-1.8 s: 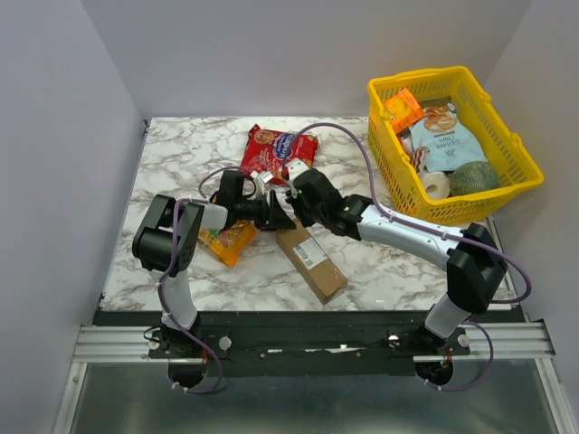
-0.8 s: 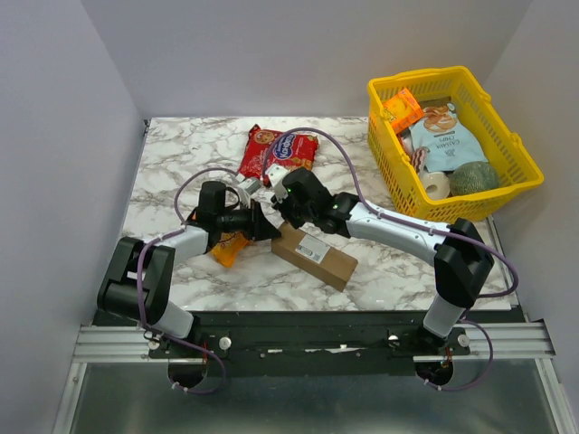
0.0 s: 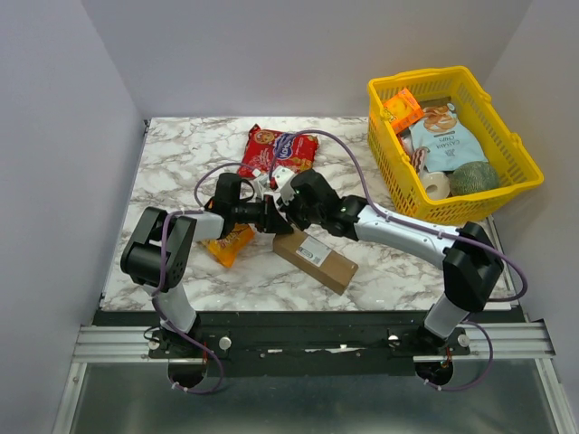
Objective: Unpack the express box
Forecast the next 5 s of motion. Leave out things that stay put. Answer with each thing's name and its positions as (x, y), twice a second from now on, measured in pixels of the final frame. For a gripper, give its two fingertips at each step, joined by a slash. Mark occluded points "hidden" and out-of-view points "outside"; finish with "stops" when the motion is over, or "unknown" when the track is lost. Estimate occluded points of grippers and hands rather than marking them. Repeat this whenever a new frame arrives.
robot's right gripper: (288, 217)/(289, 216) (291, 216)/(292, 215) (295, 217)/(296, 216) (298, 216)/(300, 214) (305, 219)/(307, 218) (301, 214)/(303, 212) (298, 217)/(300, 216) stops

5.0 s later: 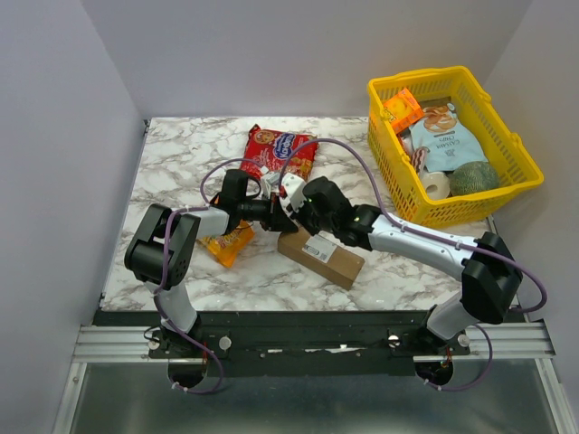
robot's left gripper: (297, 230)/(297, 230) (297, 229)/(297, 229) (298, 231)/(298, 231) (299, 231)/(299, 231) (292, 237)/(292, 237) (308, 236)/(308, 236) stops
robot's right gripper: (298, 218)/(299, 216) (298, 222)/(299, 220) (300, 223)/(301, 221) (299, 219)/(300, 217) (298, 221)/(299, 219) (296, 218)/(297, 216) (303, 219)/(304, 217) (307, 220)/(309, 219) (322, 233)/(324, 231) (336, 250)/(338, 249) (349, 264)/(351, 262)

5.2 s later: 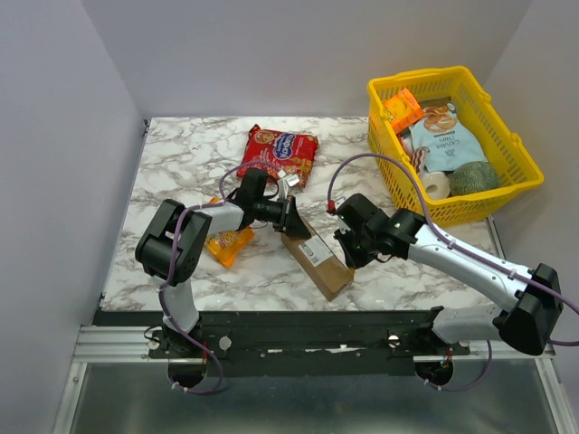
brown cardboard express box: (317, 259) (317, 259) (317, 259) (317, 258) (319, 257) (314, 266) (308, 263) stops
yellow utility knife: (351, 265) (351, 266) (347, 263) (342, 257) hidden (332, 272) (319, 235) (321, 233) (317, 251) (309, 253) (313, 259)
robot's left gripper: (309, 235)/(309, 235) (309, 230)/(310, 230) (284, 231)/(284, 232) (284, 230)/(284, 230) (306, 181)/(306, 181) (269, 226)/(269, 226) (245, 202)/(245, 203) (294, 234)/(294, 234) (300, 252)/(300, 252) stops
robot's right gripper: (349, 264)/(351, 263) (349, 262)/(350, 260) (343, 256)/(345, 255) (330, 238)/(332, 237) (340, 187)/(342, 185) (338, 261)/(339, 259) (294, 246)/(295, 244) (324, 234)/(324, 232) (313, 258)/(313, 256) (307, 257)/(307, 255) (309, 262)/(309, 260)

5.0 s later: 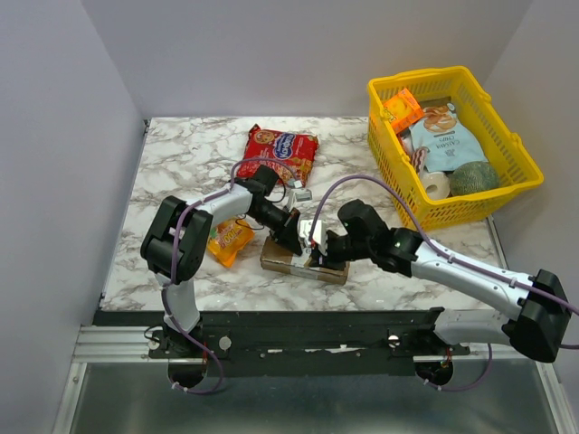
robot's right gripper: (309, 262)/(309, 260) (309, 261)/(310, 259) (313, 264)/(313, 261) (315, 263)/(315, 261) (315, 263)/(315, 261) (315, 263)/(315, 261) (315, 262)/(315, 260) (315, 263)/(315, 261) (316, 265)/(317, 263) (330, 269)/(330, 266) (349, 272)/(350, 269)

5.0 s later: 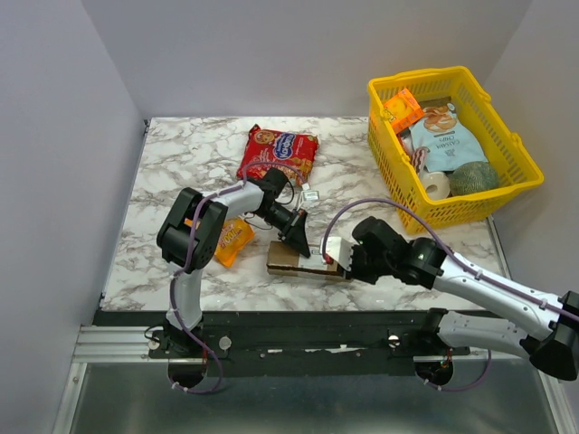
brown cardboard express box: (310, 261) (312, 261) (313, 259) (313, 259) (313, 259) (313, 259) (313, 259) (309, 245) (297, 223) (289, 221) (311, 233)
yellow utility knife: hidden hidden hidden hidden (378, 234) (379, 235) (379, 239) (378, 240) (372, 229) (370, 219) (370, 219)
robot's left gripper: (309, 255)/(309, 255) (311, 256)/(311, 256) (309, 235)/(310, 244) (304, 228)/(304, 254) (310, 223)/(310, 251) (321, 238)/(320, 264) (326, 240)/(325, 263) (316, 223)/(320, 234) (300, 204)/(303, 206) (285, 200)/(287, 199) (272, 193)/(281, 194)
robot's right gripper: (349, 272)/(350, 269) (351, 268)/(351, 266) (355, 222)/(356, 220) (380, 208)/(382, 207) (377, 230)/(379, 229) (379, 231)/(381, 230) (378, 235)/(380, 234) (377, 236)/(378, 235) (371, 223)/(372, 222) (369, 213)/(371, 212) (369, 213)/(371, 212)

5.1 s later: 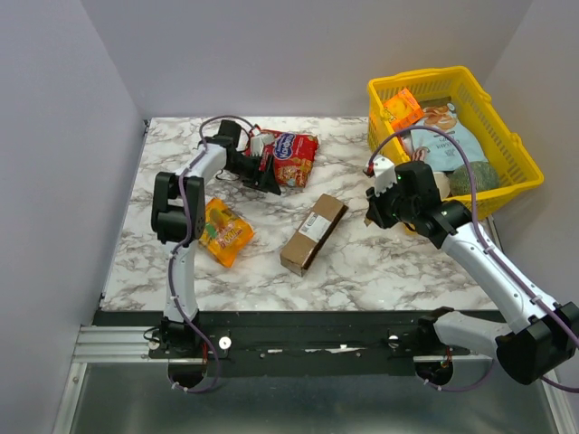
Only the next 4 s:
brown cardboard express box: (314, 234) (314, 234) (315, 235) (313, 235) (302, 229) (302, 229) (301, 236) (298, 249) (298, 250)
yellow utility knife: (370, 219) (370, 219) (373, 226) (373, 228) (372, 223) (365, 211) (356, 202) (344, 203) (329, 206)
robot's left gripper: (269, 191)/(281, 192) (304, 193)/(323, 207) (302, 209)/(324, 226) (309, 217)/(314, 220) (290, 217)/(294, 218) (277, 187)/(292, 193) (298, 212)/(312, 220) (292, 240)/(306, 246) (292, 240)/(307, 246)
robot's right gripper: (369, 213)/(371, 212) (369, 213)/(371, 212) (373, 222)/(374, 220) (373, 224)/(375, 223) (371, 218)/(372, 217) (363, 202)/(365, 201) (355, 197)/(356, 196) (344, 196)/(345, 195) (327, 204)/(329, 203)

